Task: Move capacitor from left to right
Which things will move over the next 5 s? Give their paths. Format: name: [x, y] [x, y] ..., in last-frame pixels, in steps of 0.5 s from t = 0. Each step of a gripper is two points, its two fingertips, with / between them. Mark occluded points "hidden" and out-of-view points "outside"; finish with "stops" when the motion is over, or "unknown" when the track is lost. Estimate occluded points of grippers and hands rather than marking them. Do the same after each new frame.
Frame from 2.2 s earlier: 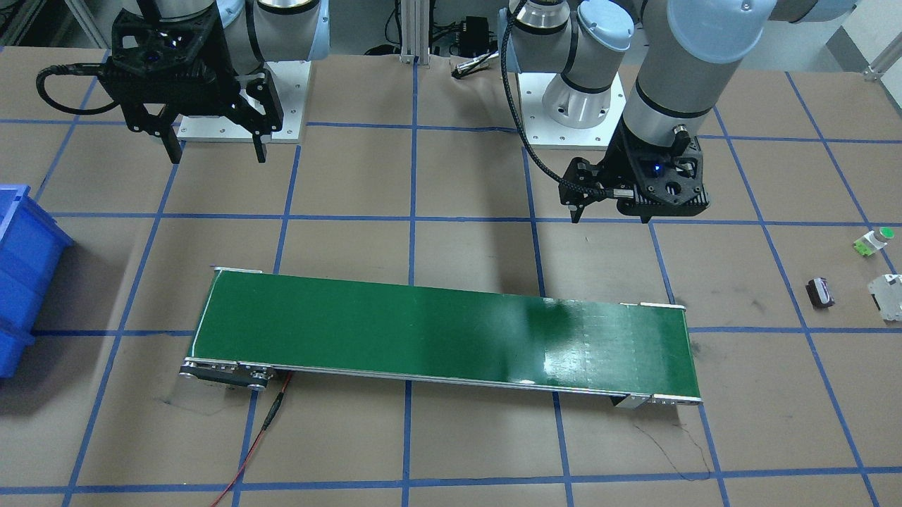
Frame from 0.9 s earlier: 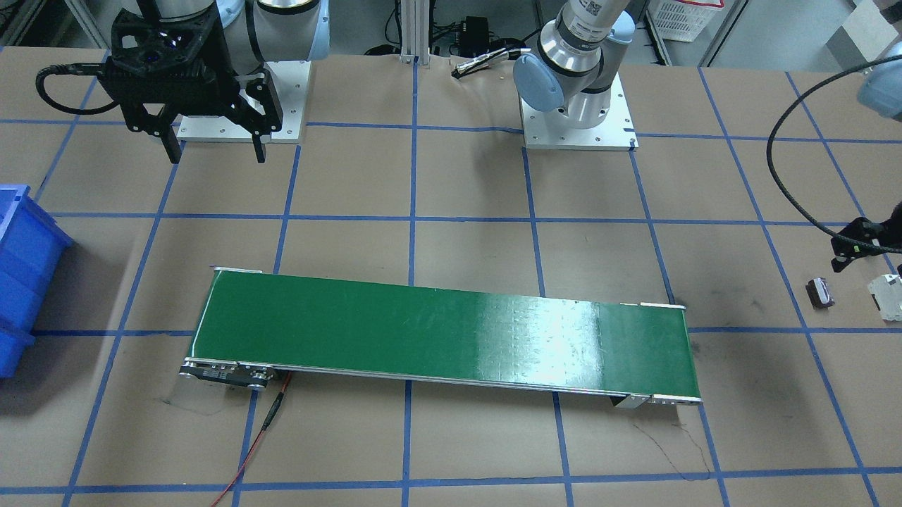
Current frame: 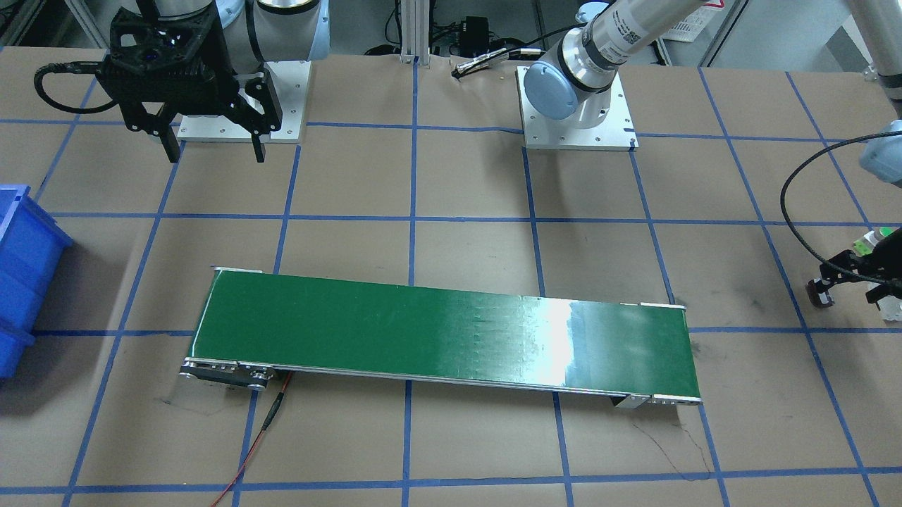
small black capacitor: [820, 293] [820, 293] [820, 293] [842, 281] [810, 302] [763, 328] [720, 348] [697, 358] [675, 364] [652, 362] [630, 360]
robot's left gripper: [863, 299]/[817, 291] [842, 302]/[803, 297] [835, 296]/[808, 293] [842, 284]/[826, 283] [850, 292]/[828, 288] [765, 331]/[742, 324] [716, 352]/[696, 346] [695, 359]/[676, 356] [685, 363]/[667, 362] [689, 357]/[652, 357] [718, 311]/[658, 311]
robot's right gripper: [260, 161]/[181, 162] [260, 161]/[181, 162] [260, 161]/[181, 163] [260, 162]/[182, 163] [260, 162]/[181, 163] [260, 162]/[181, 163] [260, 162]/[182, 163] [260, 161]/[182, 163] [260, 162]/[181, 163] [276, 217]/[204, 220] [269, 307]/[205, 311]

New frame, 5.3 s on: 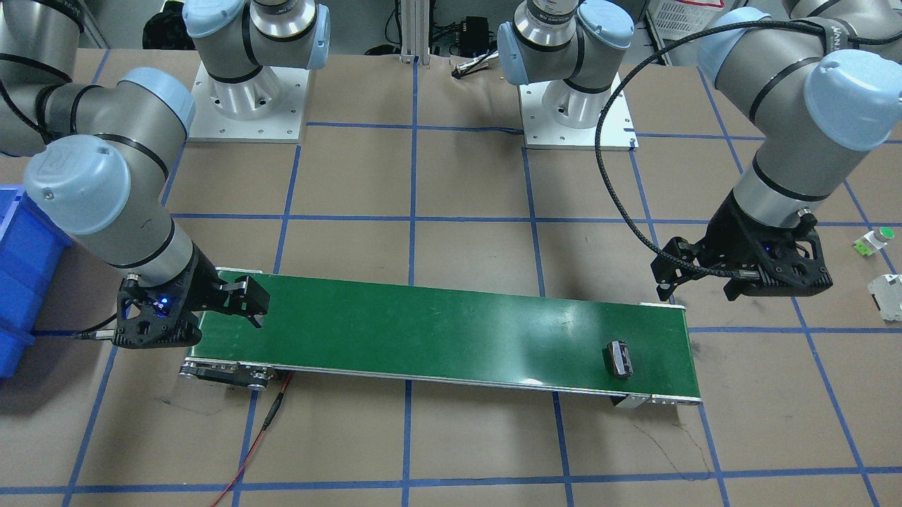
small black capacitor: [619, 359] [595, 357] [568, 355] [539, 353] [511, 351] [484, 349] [458, 346] [431, 344] [403, 341] [376, 339] [352, 337]
robot's left gripper: [724, 297]/[662, 297] [719, 297]/[658, 297] [715, 299]/[655, 300] [708, 298]/[650, 298] [703, 301]/[645, 300] [705, 301]/[646, 299] [709, 312]/[649, 305] [709, 306]/[649, 298] [705, 282]/[647, 280] [709, 252]/[650, 254] [707, 240]/[647, 242]
robot's right gripper: [261, 321]/[201, 325] [271, 319]/[214, 322] [277, 311]/[222, 311] [287, 314]/[234, 315] [292, 312]/[239, 321] [297, 313]/[246, 323] [298, 316]/[248, 321] [304, 318]/[255, 322] stops

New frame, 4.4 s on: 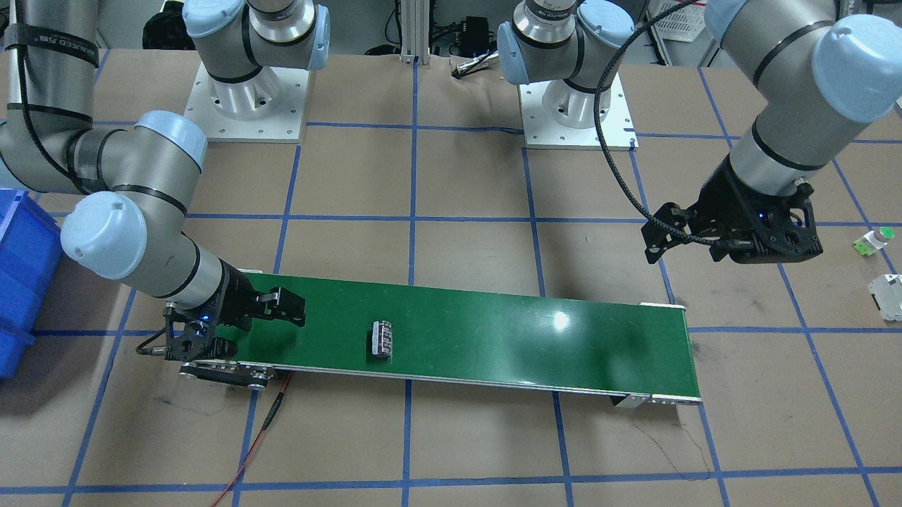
small black capacitor: [381, 339] [356, 337] [332, 336] [305, 335] [277, 334] [210, 327] [69, 309] hidden hidden hidden hidden
robot's left gripper: [709, 259]/[650, 261] [707, 240]/[647, 242] [706, 242]/[646, 244] [703, 243]/[644, 245] [700, 244]/[641, 246] [699, 243]/[640, 246] [697, 241]/[640, 248] [699, 243]/[641, 249] stops
robot's right gripper: [305, 321]/[256, 325] [306, 322]/[257, 327] [308, 330]/[259, 333] [313, 337]/[264, 339] [296, 337]/[255, 338] [258, 330]/[237, 330] [149, 317]/[125, 317] outside outside outside outside

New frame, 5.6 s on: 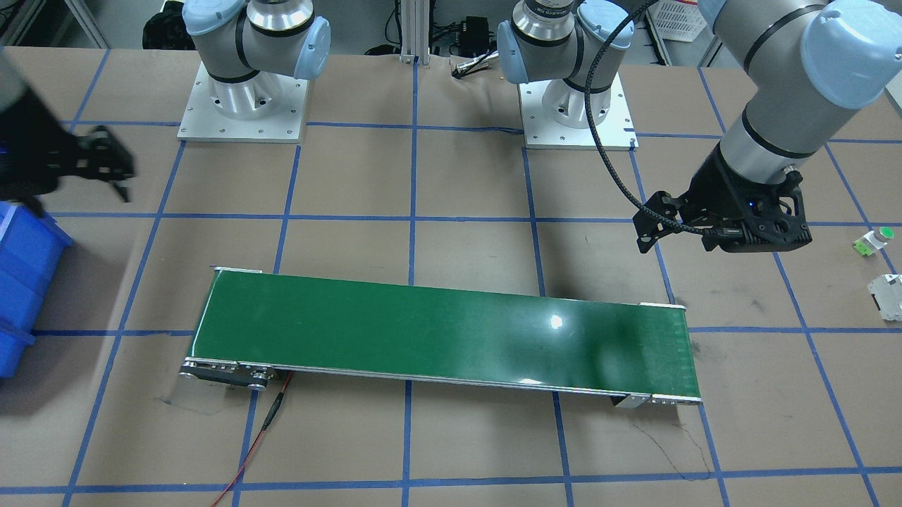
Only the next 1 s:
robot's left gripper: [701, 246]/[642, 249] [704, 246]/[644, 248] [681, 245]/[619, 248]
robot's right gripper: [128, 199]/[48, 214] [275, 177]/[201, 187] [287, 174]/[214, 184]

